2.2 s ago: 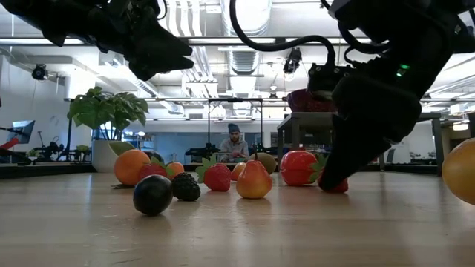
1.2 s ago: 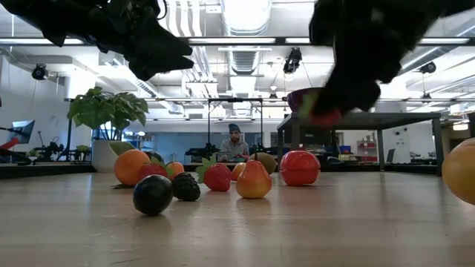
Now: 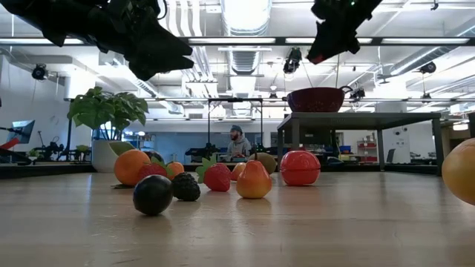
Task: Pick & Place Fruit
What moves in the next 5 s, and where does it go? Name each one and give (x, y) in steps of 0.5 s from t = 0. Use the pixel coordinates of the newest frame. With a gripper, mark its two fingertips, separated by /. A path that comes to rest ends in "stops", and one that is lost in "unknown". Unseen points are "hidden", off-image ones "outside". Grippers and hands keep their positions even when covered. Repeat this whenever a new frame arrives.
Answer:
red strawberry with green leaves: (315, 55) (312, 82) hidden hidden hidden hidden hidden hidden hidden hidden hidden
robot's right gripper: (308, 61)/(313, 64) (305, 87)/(311, 89) (306, 106)/(312, 107) (306, 110)/(312, 110) (306, 105)/(314, 106) (303, 81)/(313, 84) (304, 55)/(312, 59) (304, 38)/(310, 44) (306, 11)/(308, 25) outside/(361, 12) outside/(466, 10)

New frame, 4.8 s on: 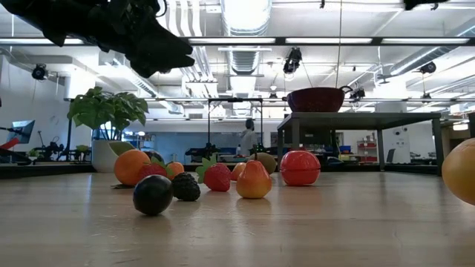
red-yellow pear: (254, 180) (254, 180) (254, 180) (254, 180) (254, 180) (254, 180) (254, 180) (254, 181) (254, 182) (282, 108) (293, 45)
robot's right gripper: outside/(416, 7) outside outside/(474, 74) outside/(449, 107) (333, 75)/(321, 105) (266, 149)/(264, 153) (240, 201)/(245, 190) (244, 199)/(247, 193) (247, 198)/(249, 193) (281, 120)/(280, 122) (284, 40)/(286, 44)

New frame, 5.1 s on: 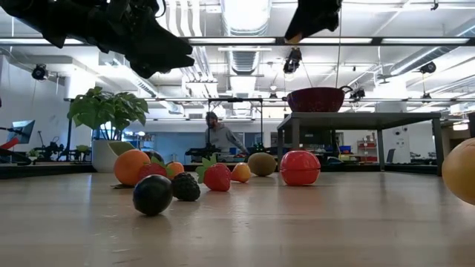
red-yellow pear: (295, 34) (304, 61) (310, 83) hidden hidden hidden hidden hidden hidden hidden hidden
robot's left gripper: (193, 62)/(192, 51) (193, 62)/(192, 51) (193, 62)/(192, 51) (193, 62)/(192, 51) (193, 62)/(192, 51) (193, 62)/(192, 51) (193, 63)/(191, 52) (178, 94)/(178, 84) (133, 113)/(144, 109) (121, 136)/(134, 135) (120, 149)/(134, 151)
robot's right gripper: (288, 40)/(291, 43) (301, 66)/(306, 68) (305, 94)/(309, 94) (309, 104)/(314, 105) (308, 104)/(316, 105) (307, 83)/(317, 85) (313, 42)/(316, 46) (338, 45)/(339, 47) (327, 75)/(329, 77) stops

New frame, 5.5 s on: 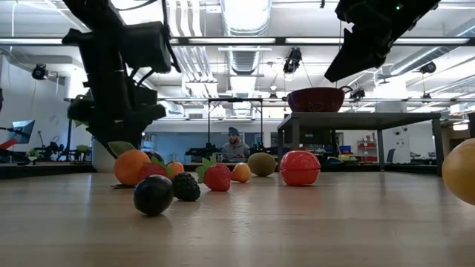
small yellow-orange pear: hidden hidden hidden hidden (133, 143) (195, 74) (230, 43) (249, 31) (260, 23) (270, 21) (272, 25)
robot's left gripper: (121, 159)/(136, 161) (120, 170)/(135, 174) (125, 171)/(140, 174) (127, 171)/(137, 174) (118, 153)/(128, 155) (203, 79)/(207, 71) (237, 44)/(238, 37) (255, 29)/(256, 24) (264, 18)/(266, 15) (276, 17)/(279, 15) (275, 23)/(279, 23)
robot's right gripper: (326, 78)/(330, 81) (326, 78)/(329, 81) (326, 78)/(329, 81) (327, 79)/(329, 81) (328, 80)/(329, 82) (321, 73)/(322, 75) (298, 25)/(297, 33) (289, 2)/(287, 14) (278, 3)/(277, 12) (277, 2)/(277, 13) (277, 6)/(277, 12)

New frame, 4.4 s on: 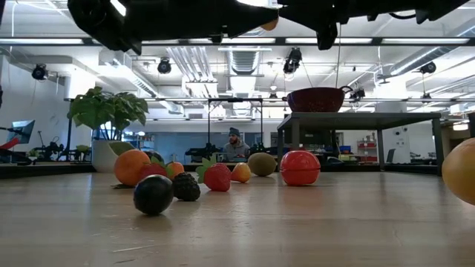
small yellow-orange pear: (269, 20) (272, 25) (272, 24) (272, 23) (275, 26) (285, 30) (302, 50) (312, 62) hidden hidden hidden
robot's left gripper: (274, 17)/(277, 15) (275, 23)/(279, 23) (275, 19)/(279, 19) (275, 19)/(279, 19) (274, 23)/(281, 20) (270, 32)/(281, 30) stops
robot's right gripper: (277, 2)/(277, 13) (277, 5)/(277, 12) (277, 8)/(277, 10) (277, 12)/(277, 13) (277, 13)/(277, 13) (290, 19)/(290, 19) (304, 45)/(304, 45) (314, 67)/(314, 67) (310, 95)/(310, 95) (307, 101)/(308, 101) (306, 97)/(309, 98)

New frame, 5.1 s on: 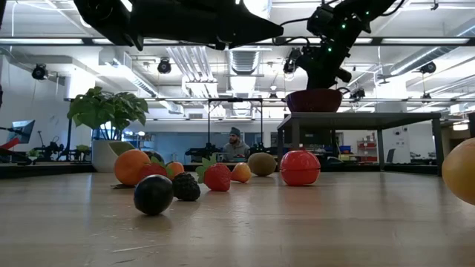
small orange-red peach: (174, 171) (174, 171) (174, 171) (174, 171) (174, 171) (174, 171) (174, 171) (175, 169) (177, 164) (179, 158) (204, 136)
robot's left gripper: (270, 35)/(281, 32) (270, 36)/(281, 32) (270, 44)/(279, 43) (254, 89)/(257, 92) (196, 111)/(197, 106) (174, 130)/(170, 130) (173, 152)/(165, 155) (178, 174)/(169, 180) (181, 176)/(173, 181) (177, 175)/(173, 178) (204, 140)/(204, 141)
robot's right gripper: (306, 97)/(310, 98) (303, 79)/(309, 81) (319, 57)/(321, 58) (337, 80)/(338, 83) (332, 87)/(333, 91) (328, 80)/(329, 83) stops

